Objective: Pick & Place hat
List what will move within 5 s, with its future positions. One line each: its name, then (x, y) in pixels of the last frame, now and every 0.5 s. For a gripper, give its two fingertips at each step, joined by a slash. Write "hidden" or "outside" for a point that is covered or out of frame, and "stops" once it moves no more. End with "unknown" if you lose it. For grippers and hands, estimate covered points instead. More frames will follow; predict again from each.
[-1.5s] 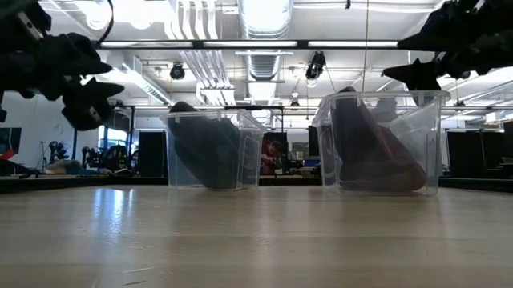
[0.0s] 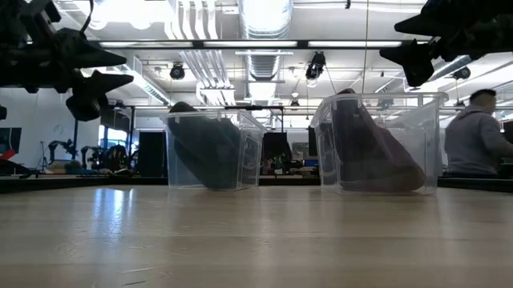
robot's right gripper: (394, 28)/(379, 51) (394, 28)/(379, 51) (394, 28)/(379, 51) (394, 28)/(379, 51) (401, 13)/(385, 38) outside outside/(431, 6) (443, 5)/(414, 24) (450, 15)/(417, 34) (458, 11)/(421, 32) (458, 10)/(421, 33)

